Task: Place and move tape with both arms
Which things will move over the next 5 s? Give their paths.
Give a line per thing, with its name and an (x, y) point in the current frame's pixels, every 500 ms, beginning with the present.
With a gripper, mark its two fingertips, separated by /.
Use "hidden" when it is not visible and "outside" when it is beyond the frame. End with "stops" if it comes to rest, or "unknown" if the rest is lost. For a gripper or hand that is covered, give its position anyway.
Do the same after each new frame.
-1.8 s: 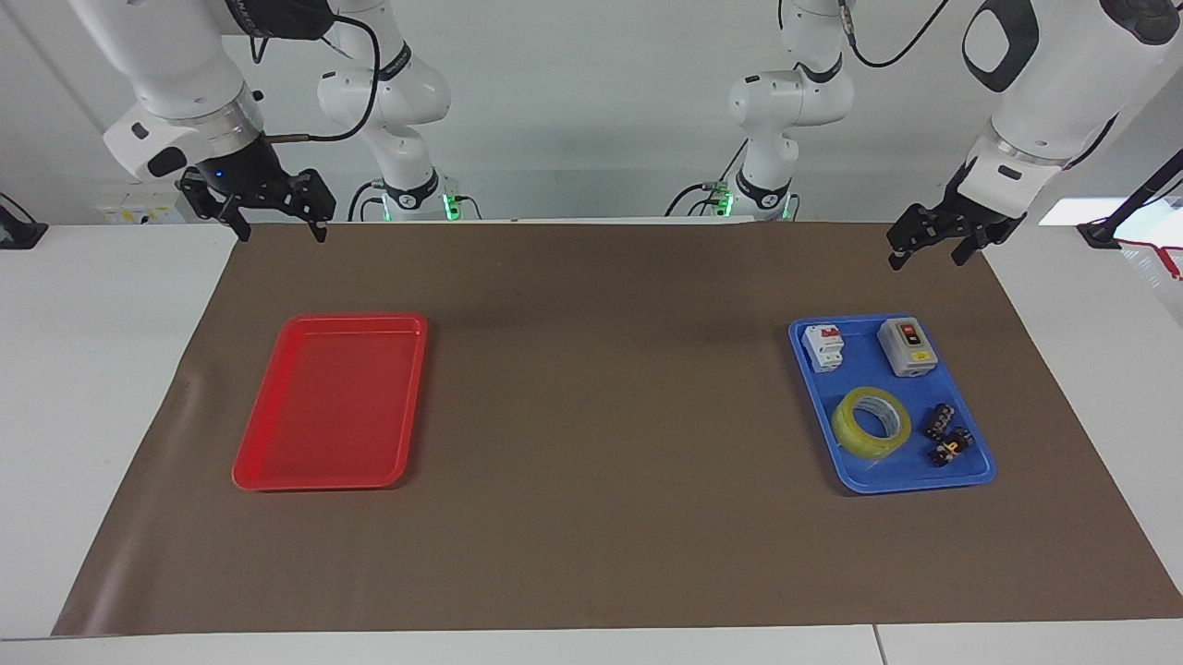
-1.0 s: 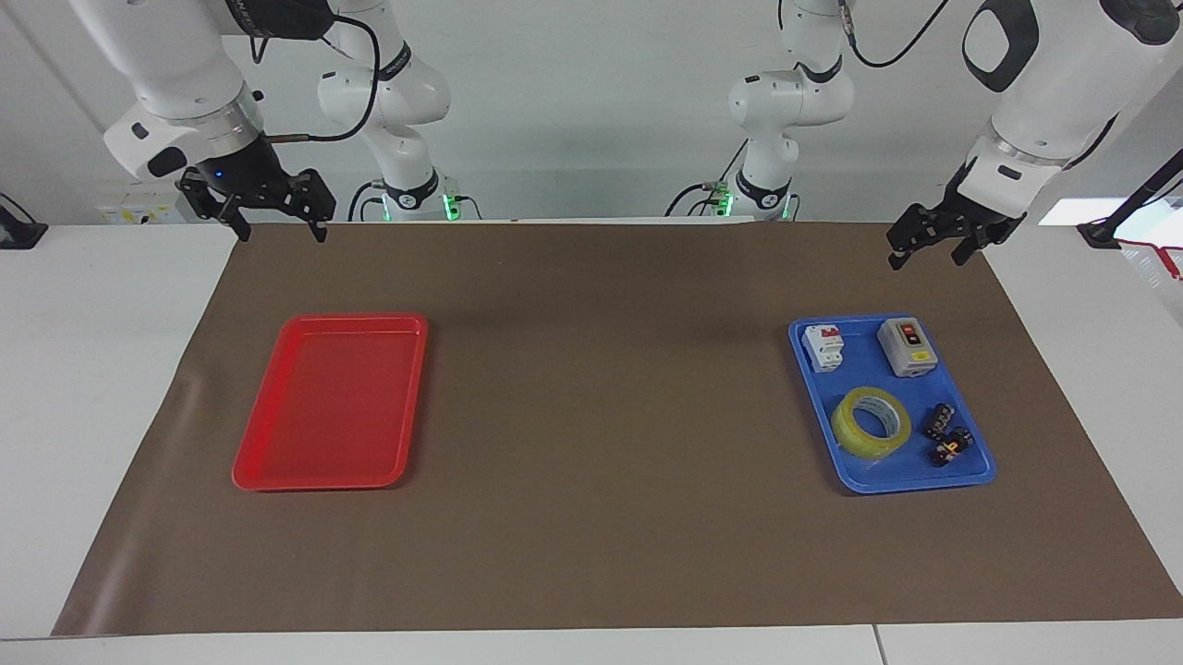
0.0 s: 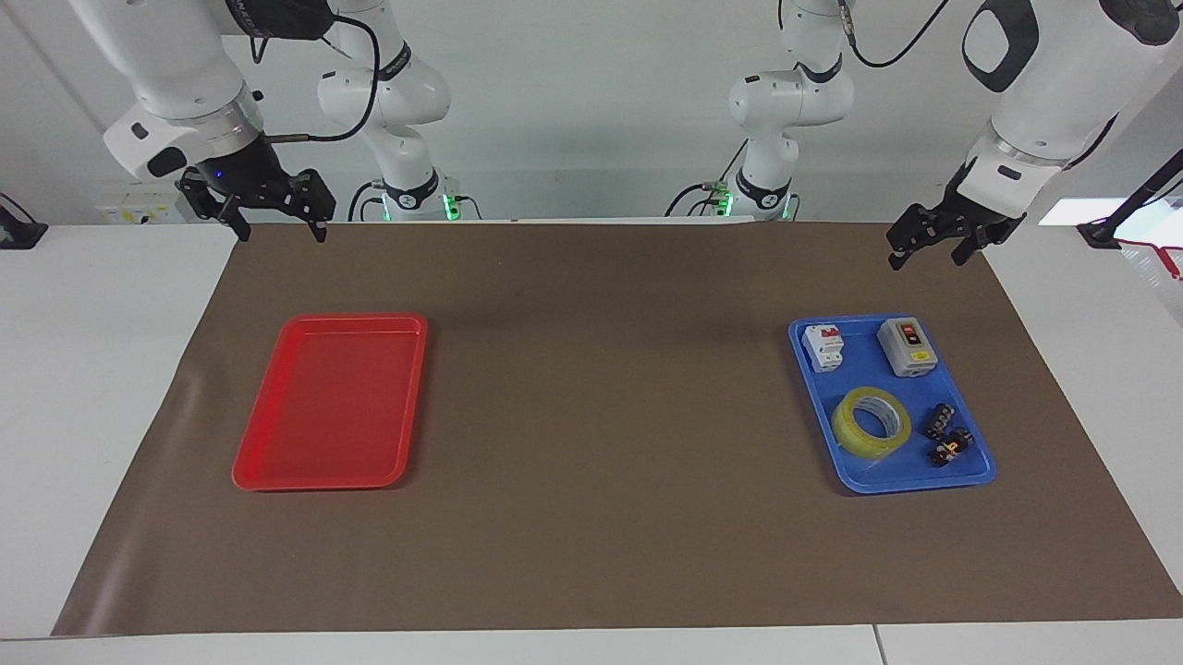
yellow tape roll: (871, 423) (871, 423) (871, 423) (871, 423) (871, 423) (871, 423) (867, 422) (849, 410) (786, 397) (681, 390) (623, 386)
robot's left gripper: (901, 262)/(960, 257) (901, 262)/(960, 257) (906, 269)/(965, 264) (912, 338)/(968, 331) (890, 416)/(942, 408) (880, 419)/(929, 413) (882, 418)/(902, 416) (896, 401)/(907, 399) (806, 392)/(817, 389) (698, 380)/(710, 377) (635, 380)/(646, 377)

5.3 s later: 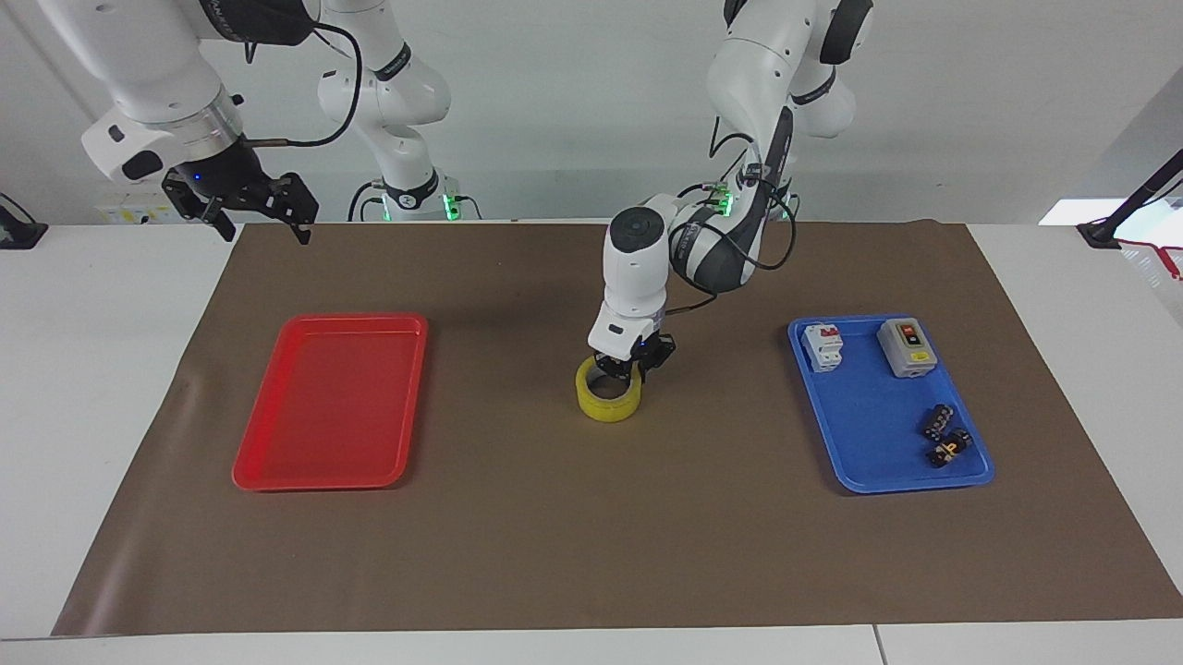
yellow tape roll: (608, 386) (606, 386) (606, 386) (606, 386) (606, 386) (606, 386) (606, 386) (604, 383) (592, 379) (453, 366) (357, 379)
robot's left gripper: (629, 381)/(640, 378) (612, 378)/(650, 369) (670, 373)/(721, 360) (767, 355)/(823, 345) (846, 316)/(903, 309) (894, 288)/(953, 283) (902, 275)/(961, 270) stops
robot's right gripper: (232, 234)/(302, 238) (239, 242)/(310, 244) (246, 242)/(316, 243) (352, 265)/(417, 263) (509, 339)/(564, 338) (555, 373)/(607, 372) (557, 390)/(606, 384) (570, 392)/(588, 389) (560, 391)/(571, 389) (419, 377)/(433, 375) (321, 393)/(335, 389)

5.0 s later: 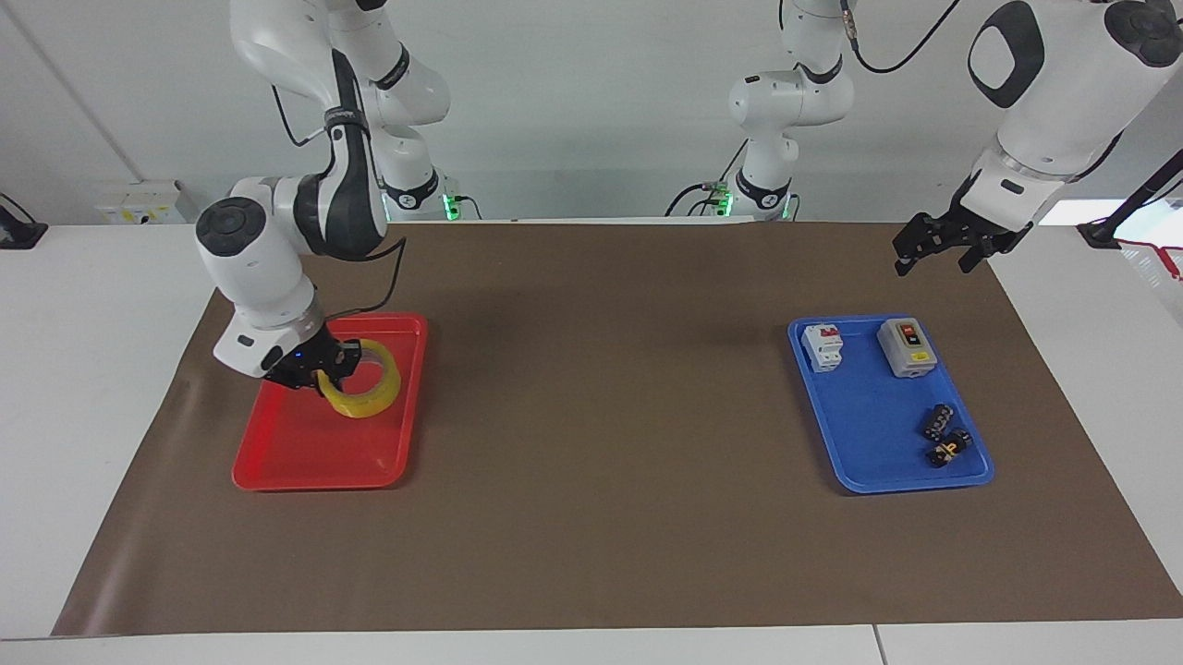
yellow tape roll: (359, 379) (335, 379) (338, 381) stops
robot's right gripper: (326, 392)/(339, 389) (301, 394)/(314, 391) (305, 396)/(317, 392) (303, 398)/(324, 393) (256, 394)/(318, 382) (277, 334)/(343, 332) (239, 256)/(308, 260) (239, 238)/(308, 243) (247, 214)/(319, 217) stops

